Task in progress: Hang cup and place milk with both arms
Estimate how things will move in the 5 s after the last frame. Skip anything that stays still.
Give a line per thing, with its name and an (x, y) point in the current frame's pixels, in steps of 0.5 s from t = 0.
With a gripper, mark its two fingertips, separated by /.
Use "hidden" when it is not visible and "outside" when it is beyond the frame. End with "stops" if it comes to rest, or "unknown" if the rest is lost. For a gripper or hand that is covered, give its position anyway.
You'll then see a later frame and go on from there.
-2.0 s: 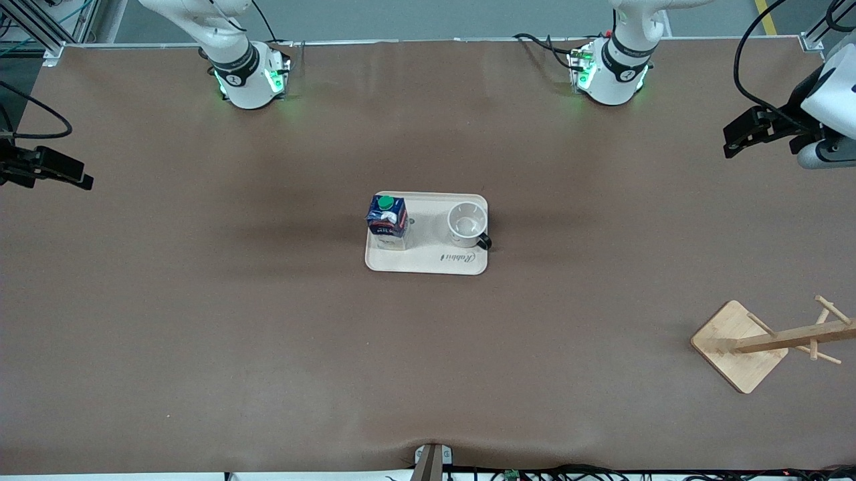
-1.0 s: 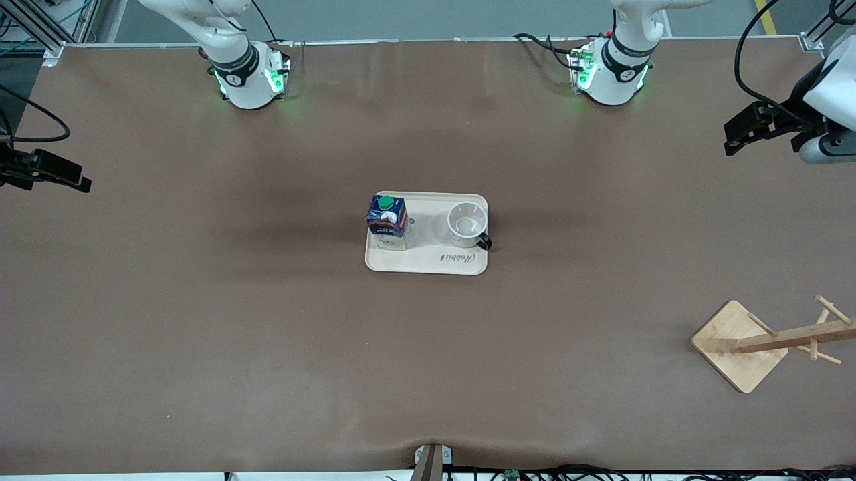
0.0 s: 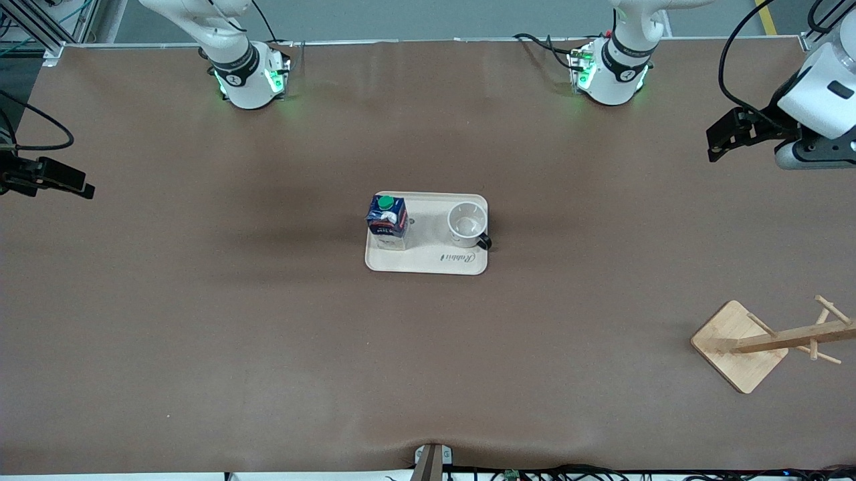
white smiley mug: (468, 224) (468, 224) (468, 224) (468, 224) (468, 224) (468, 225) (467, 225) (468, 230) (495, 251) (567, 262) (650, 268)
robot's left gripper: (712, 157)/(773, 155) (689, 173)/(747, 173) (608, 204)/(657, 200) (540, 216)/(580, 206) (497, 222)/(530, 207) (478, 221)/(504, 204) (469, 216)/(484, 206) (479, 219)/(481, 217) (504, 236)/(506, 235) (585, 250)/(588, 249) (675, 260)/(678, 259)
robot's right gripper: (38, 191)/(90, 193) (40, 192)/(93, 194) (42, 193)/(94, 194) (32, 193)/(83, 197) (48, 203)/(95, 207) (115, 219)/(159, 218) (123, 231)/(166, 230) (157, 235)/(198, 234) (216, 235)/(257, 234) (306, 220)/(348, 221) (356, 215)/(396, 218)

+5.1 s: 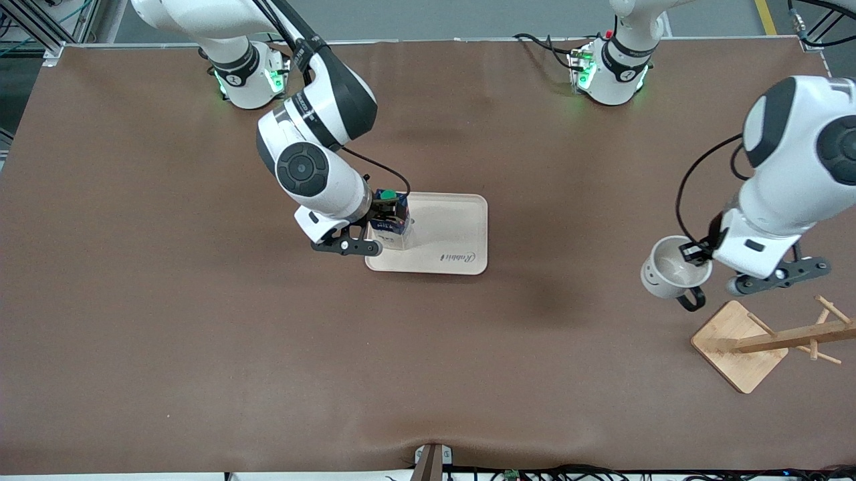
white smiley mug: (674, 270) (752, 271) (778, 267) (795, 265) (798, 282) (799, 302) (799, 318) (799, 316) (801, 313) (801, 315) (804, 306)
blue milk carton: (389, 219) (389, 220) (392, 220) (388, 218) (345, 227) (294, 238) (241, 247) (193, 253) (181, 257) stops
robot's left gripper: (698, 261)/(701, 260) (778, 267)/(782, 266) (806, 266)/(810, 266) (824, 263)/(828, 263) (840, 264)/(844, 265) (839, 274)/(850, 275) (816, 278)/outside (806, 251)/outside (791, 219)/(855, 217) (786, 186)/(848, 183) (756, 162)/(818, 162)
robot's right gripper: (355, 215)/(395, 218) (357, 213)/(397, 218) (362, 219)/(400, 225) (370, 217)/(391, 221) (352, 220)/(371, 225) (294, 226)/(312, 230) (207, 253)/(225, 256) (155, 255)/(171, 256) (149, 263)/(170, 264) (139, 268)/(178, 269) (80, 272)/(126, 273)

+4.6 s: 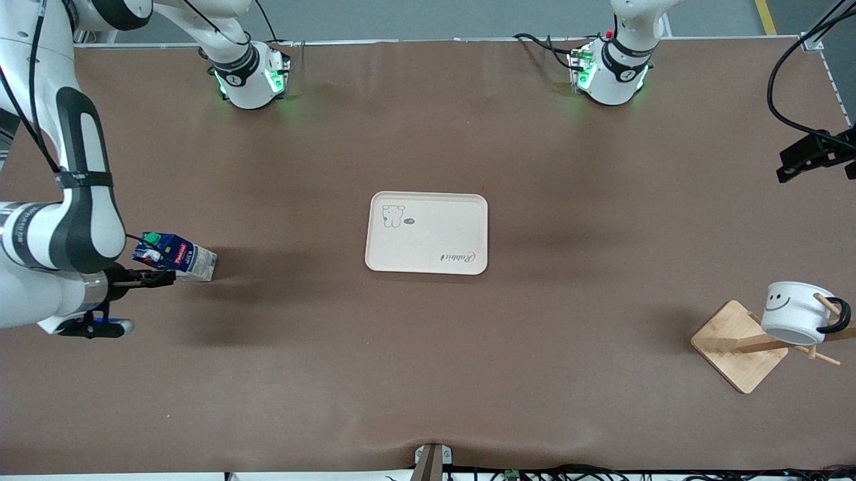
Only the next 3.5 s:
robot's left gripper: (781, 178)/(844, 175) (747, 161)/(809, 161) (730, 158)/(791, 160) (717, 166)/(777, 167) stops
robot's right gripper: (132, 274)/(171, 275) (56, 243)/(106, 245) (38, 144)/(96, 149) (47, 126)/(103, 130) (37, 133)/(90, 139) (50, 142)/(102, 146) (41, 146)/(92, 144) (43, 163)/(93, 166)

